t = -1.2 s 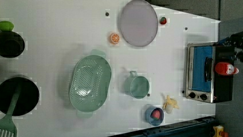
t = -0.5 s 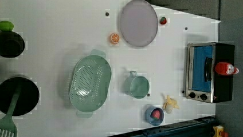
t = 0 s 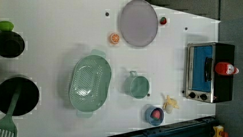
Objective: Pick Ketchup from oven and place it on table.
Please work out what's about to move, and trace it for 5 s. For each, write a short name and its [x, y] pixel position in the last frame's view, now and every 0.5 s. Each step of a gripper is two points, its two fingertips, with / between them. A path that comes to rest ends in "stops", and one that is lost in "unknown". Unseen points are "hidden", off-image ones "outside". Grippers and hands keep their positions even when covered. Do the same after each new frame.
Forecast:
red ketchup bottle: [226, 69] [226, 69] [226, 69] [228, 68] [233, 65] [239, 62] [240, 53] [223, 45] [185, 55] [171, 62] [165, 67]
robot gripper: outside [240, 57]/[239, 73] [236, 59]/[236, 75] [232, 61]/[231, 77] outside outside outside [215, 44]/[225, 46] [176, 57]/[185, 58] [163, 63]/[171, 64] [158, 68]/[166, 70]

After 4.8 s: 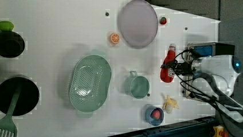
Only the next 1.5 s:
red ketchup bottle: [169, 65] [159, 71] stops
robot gripper: [161, 67]/[168, 68] [155, 70]/[162, 74] [188, 51]/[196, 64] outside

